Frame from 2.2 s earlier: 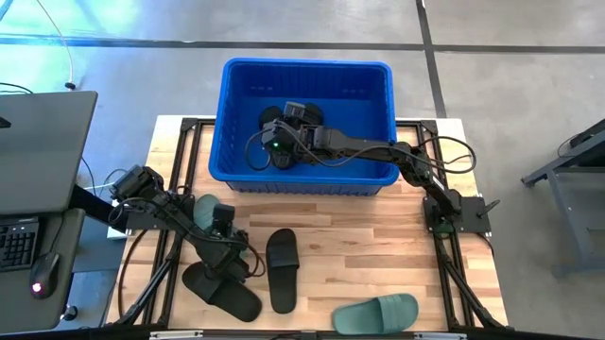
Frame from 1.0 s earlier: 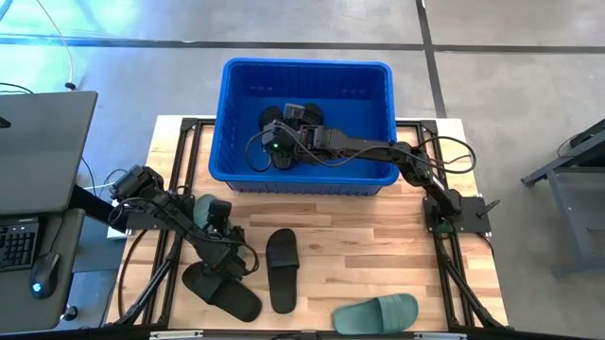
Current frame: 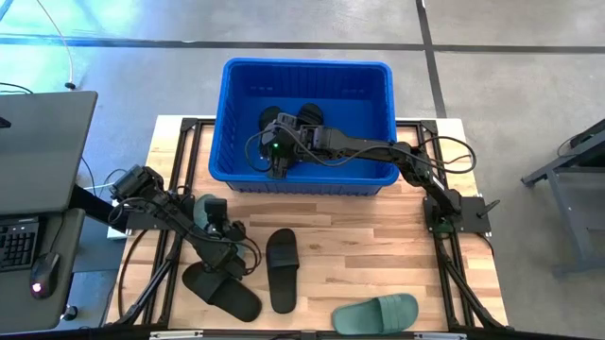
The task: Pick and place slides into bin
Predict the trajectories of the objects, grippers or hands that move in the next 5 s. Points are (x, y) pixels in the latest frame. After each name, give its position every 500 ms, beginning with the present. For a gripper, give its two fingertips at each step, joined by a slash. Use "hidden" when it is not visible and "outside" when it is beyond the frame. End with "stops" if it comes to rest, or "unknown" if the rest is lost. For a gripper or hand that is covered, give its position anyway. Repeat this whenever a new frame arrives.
green slide: (219, 230) (219, 230) (219, 230) (220, 228) (220, 227) (217, 233) (217, 252) (237, 238) (247, 159) (253, 144) (261, 143)
robot's left gripper: (220, 212)/(220, 217) (218, 209)/(217, 225) (206, 209)/(207, 226) (207, 217)/(209, 230) (207, 211)/(210, 223) (203, 217)/(204, 218) (220, 229)/(220, 230) (242, 214)/(241, 214) (249, 136)/(249, 136) (257, 117)/(257, 117) (281, 139)/(281, 139)
robot's right gripper: (265, 151)/(267, 140) (265, 151)/(267, 140) (265, 151)/(267, 140) (265, 151)/(267, 140) (265, 151)/(267, 140) (265, 151)/(267, 140) (258, 147)/(261, 136) (295, 136)/(300, 126) (307, 157)/(314, 145) (315, 171)/(320, 160) (323, 175)/(327, 166)

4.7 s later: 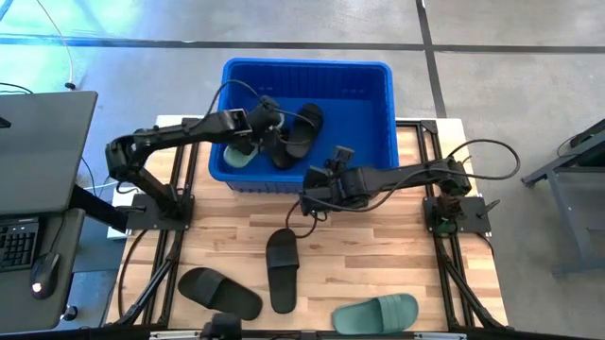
green slide: (256, 139) (264, 146) (265, 152) (265, 154) (265, 154) (271, 154) (275, 155) stops
robot's left gripper: (265, 122)/(265, 122) (277, 133)/(276, 134) (276, 138)/(271, 142) (275, 134)/(265, 144) (275, 134)/(261, 145) (284, 122)/(275, 138) (296, 127)/(291, 145) (302, 123)/(297, 142) stops
robot's right gripper: (320, 174)/(324, 164) (323, 175)/(326, 166) (318, 183)/(322, 175) (299, 227)/(300, 217) (302, 247)/(301, 237) (344, 273)/(349, 265) (357, 294)/(365, 288) (367, 315)/(375, 311) (375, 316)/(384, 314) (378, 318)/(386, 315) (384, 318)/(384, 318)

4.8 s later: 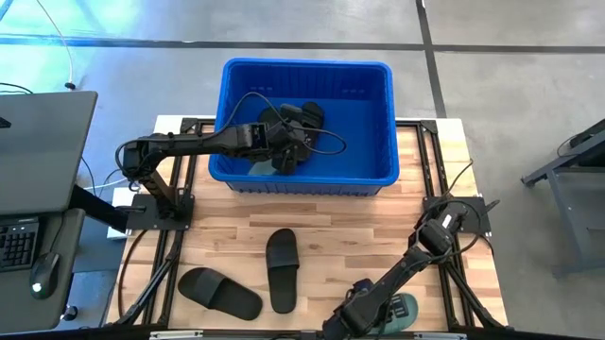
green slide: (375, 314) (350, 300) (322, 279) (304, 233) (309, 205) (312, 204) (329, 138) (343, 115) (343, 129) (341, 144) (342, 148)
robot's left gripper: (302, 123)/(298, 142) (303, 122)/(299, 141) (302, 90)/(302, 110) (275, 45)/(282, 72) (268, 69)/(269, 95) (274, 79)/(276, 104) (275, 82)/(277, 102) (271, 80)/(272, 98) (268, 83)/(268, 102) (266, 86)/(266, 104) (261, 116)/(260, 134)
robot's right gripper: (384, 319)/(386, 319) (366, 305)/(366, 305) (334, 277)/(334, 277) (307, 220)/(307, 220) (314, 185)/(314, 185) (308, 200)/(308, 200) (330, 135)/(330, 135) (347, 102)/(347, 102) (344, 120)/(344, 120) (337, 136)/(339, 131) (331, 145)/(334, 138)

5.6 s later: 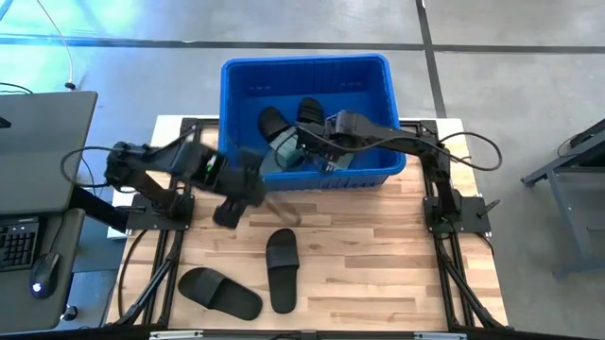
black slide: (282, 270) (282, 270) (282, 270) (280, 269) (277, 267) (270, 257) (277, 198) (303, 144) (320, 132) (325, 139) (327, 143)
robot's left gripper: (258, 185)/(251, 201) (229, 227)/(224, 243) (269, 261)/(265, 278) (284, 255)/(283, 270) (282, 246)/(282, 252) (277, 239)/(277, 240) (278, 173)/(279, 174) (305, 115)/(305, 115) (327, 121)/(327, 121) (331, 124)/(331, 131) (333, 120)/(333, 134)
robot's right gripper: (328, 149)/(331, 142) (314, 181)/(316, 172) (306, 182)/(308, 174) (309, 191)/(311, 182) (314, 190)/(316, 182) (321, 189)/(323, 180) (328, 198)/(332, 189) (331, 212)/(335, 203) (341, 224)/(346, 216) (345, 242)/(350, 234) (348, 249)/(352, 241)

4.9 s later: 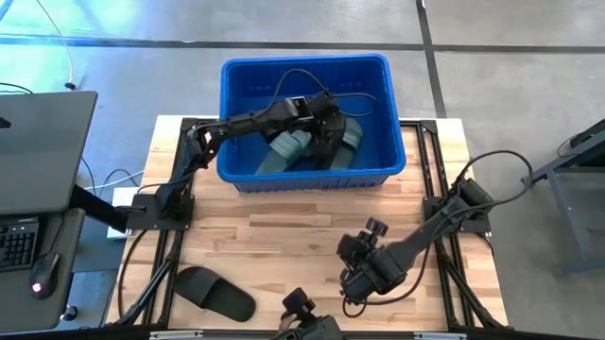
robot's left gripper: (332, 122)/(332, 136) (335, 123)/(333, 137) (301, 163)/(296, 176) (289, 205)/(284, 217) (283, 215)/(278, 228) (283, 216)/(278, 229) (283, 216)/(278, 229) (282, 224)/(276, 237) (281, 225)/(276, 238) (280, 224)/(276, 238) (279, 230)/(274, 244)
robot's right gripper: (348, 248)/(352, 240) (346, 259)/(350, 251) (331, 272)/(330, 264) (297, 270)/(297, 261) (257, 272)/(256, 264) (227, 281)/(226, 272) (225, 284)/(224, 276) (240, 294)/(236, 286) (260, 319)/(253, 314) (255, 316)/(248, 310) (251, 316)/(245, 311)

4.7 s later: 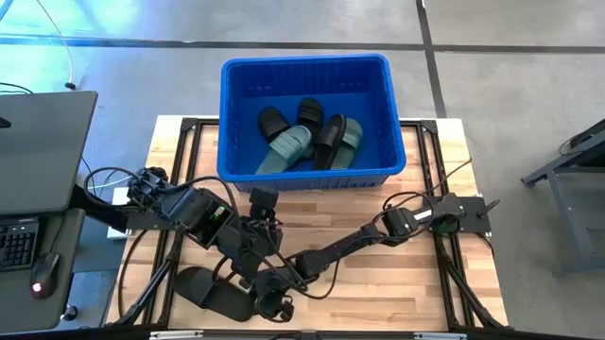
black slide: (215, 294) (211, 289) (209, 288) (214, 278) (247, 250) (296, 213) (336, 181) (338, 162) (336, 156) (332, 157) (329, 158)
robot's left gripper: (280, 224)/(276, 238) (277, 235)/(271, 249) (272, 244)/(266, 258) (271, 242)/(267, 257) (273, 259)/(267, 277) (271, 253)/(265, 271) (277, 250)/(271, 267) (272, 247)/(266, 263) stops
robot's right gripper: (253, 316)/(246, 311) (246, 311)/(240, 305) (247, 306)/(246, 304) (249, 305)/(249, 305) (272, 318)/(272, 318) (320, 287)/(320, 287) (330, 212)/(330, 212) (333, 145)/(333, 145) (324, 170)/(324, 170) (313, 167)/(313, 167) (291, 152)/(291, 152)

